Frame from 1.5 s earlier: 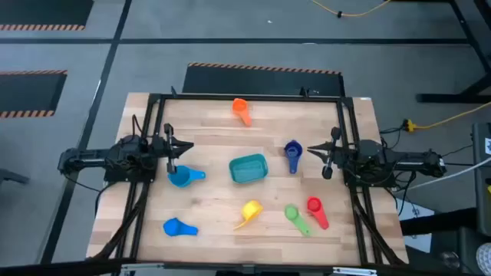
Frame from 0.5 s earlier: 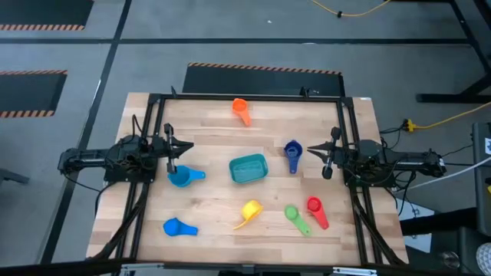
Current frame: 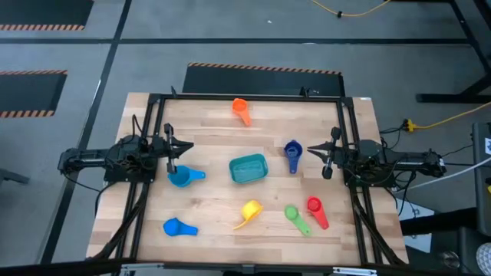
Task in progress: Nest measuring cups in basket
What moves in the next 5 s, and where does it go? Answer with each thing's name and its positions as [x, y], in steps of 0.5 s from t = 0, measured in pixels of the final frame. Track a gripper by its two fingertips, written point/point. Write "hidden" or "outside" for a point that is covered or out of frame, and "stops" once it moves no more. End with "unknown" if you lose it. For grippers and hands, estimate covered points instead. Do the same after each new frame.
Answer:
robot's right gripper: [307, 150]/[307, 148] [308, 151]/[308, 149] [308, 155]/[308, 153] [311, 158]/[311, 154] [317, 161]/[312, 149] [310, 167]/[304, 155] [285, 205]/[279, 190] [269, 221]/[267, 206] [258, 220]/[255, 207] [256, 210]/[255, 199] [252, 203]/[252, 197]

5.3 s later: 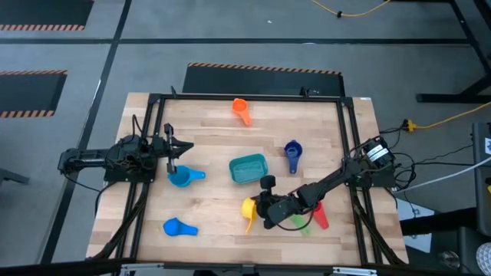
yellow measuring cup: [249, 211] [246, 212] [235, 205] [221, 176] [222, 148] [226, 141] [228, 135] [226, 133] stops
robot's left gripper: [194, 145]/[194, 145] [194, 145]/[194, 145] [194, 145]/[194, 145] [193, 142]/[193, 145] [194, 152]/[192, 157] [197, 153]/[196, 158] [200, 153]/[200, 159] [205, 152]/[205, 158] [217, 149]/[219, 155] [219, 146]/[222, 152] [219, 145]/[221, 149]
robot's right gripper: [251, 200]/[251, 199] [249, 200]/[249, 200] [235, 191]/[235, 191] [224, 163]/[224, 162] [227, 137]/[227, 136] [231, 127]/[231, 126] [231, 126]/[231, 125] [228, 123]/[228, 122] stops

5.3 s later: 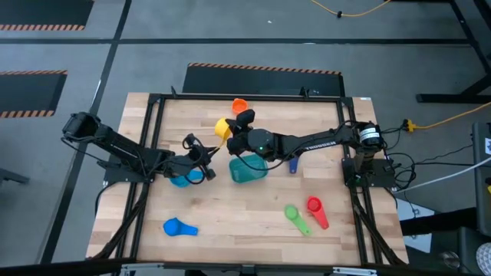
yellow measuring cup: [223, 130] [224, 130] [224, 129] [225, 128] [222, 126] [220, 123] [221, 136] [223, 144] stops
robot's left gripper: [220, 147]/[220, 148] [220, 147]/[220, 147] [220, 147]/[220, 147] [219, 146]/[220, 146] [217, 142]/[217, 142] [220, 145]/[220, 145] [220, 157]/[220, 157] [221, 164]/[221, 164] stops
robot's right gripper: [226, 122]/[226, 121] [226, 122]/[226, 121] [225, 125]/[225, 119] [223, 132]/[224, 125] [235, 130]/[238, 121] [253, 147]/[253, 137] [244, 152]/[243, 142] [233, 161]/[231, 152] [222, 167]/[220, 158] [221, 166]/[218, 157] [219, 164]/[219, 164]

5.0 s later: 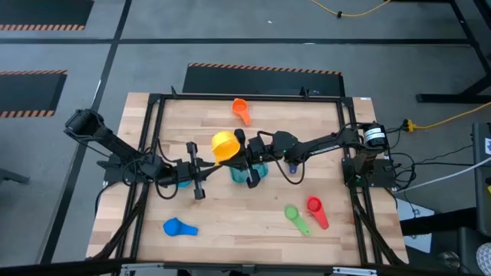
yellow measuring cup: [225, 147] [223, 150] [227, 167] [227, 169] [227, 167] [227, 164] [228, 162] [229, 164] [229, 164] [231, 166] [236, 175]
robot's left gripper: [222, 164]/[222, 164] [220, 163]/[221, 168] [205, 172]/[206, 180] [204, 152]/[206, 158] [213, 154]/[215, 160] [217, 151]/[220, 157] [218, 150]/[220, 155] [220, 154]/[221, 157] [221, 155]/[221, 156] [221, 155]/[222, 158] [220, 161]/[219, 168]
robot's right gripper: [219, 164]/[219, 164] [219, 168]/[219, 168] [231, 182]/[231, 182] [231, 177]/[231, 177] [231, 179]/[231, 178] [230, 177]/[230, 177] [230, 175]/[230, 175] [231, 177]/[231, 177] [230, 175]/[230, 175] [231, 178]/[231, 178] [240, 186]/[240, 186]

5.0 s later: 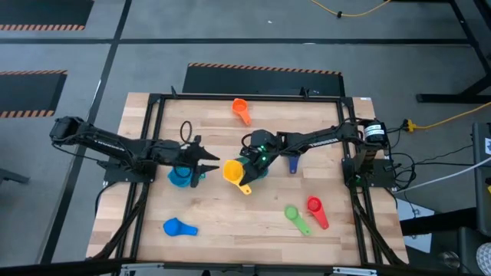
yellow measuring cup: [236, 175] [241, 181] [245, 183] [245, 183] [245, 184] [245, 185] [244, 186] [242, 185] [242, 185] [241, 186] [237, 186]
robot's left gripper: [220, 161]/[219, 168] [225, 175]/[222, 183] [233, 179]/[230, 184] [239, 180]/[235, 184] [238, 182]/[237, 183] [236, 186]/[236, 186] [235, 192]/[234, 192] [232, 194]/[231, 194] [232, 193]/[232, 193] [230, 193]/[230, 193] [227, 192]/[227, 192]
robot's right gripper: [240, 186]/[240, 186] [248, 190]/[248, 190] [252, 192]/[252, 192] [252, 192]/[252, 192] [252, 192]/[252, 192] [251, 191]/[251, 192] [250, 191]/[250, 191] [247, 184]/[248, 184] [248, 186]/[248, 186] stops

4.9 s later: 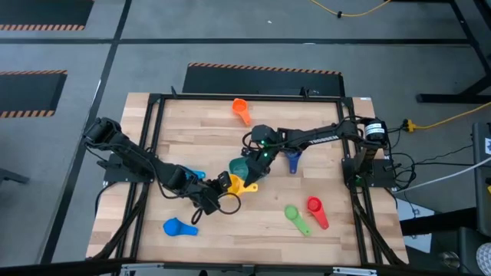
yellow measuring cup: [237, 186] [237, 186] [236, 185] [234, 183] [230, 180] [223, 189] [219, 183] [190, 162] [187, 166] [185, 170] [184, 170]
robot's left gripper: [228, 192]/[228, 192] [226, 192]/[226, 192] [226, 191]/[226, 191] [224, 189]/[224, 189] [217, 185]/[217, 185] [213, 192]/[213, 192] [207, 192]/[207, 192] [183, 176]/[183, 176] [177, 183]/[177, 183] stops
robot's right gripper: [244, 186]/[245, 186] [245, 187]/[245, 187] [244, 186]/[244, 186] [243, 185]/[243, 185] [239, 181]/[239, 181] [251, 184]/[251, 184] [253, 180]/[252, 180] [262, 166]/[261, 166] [270, 154]/[270, 154] stops

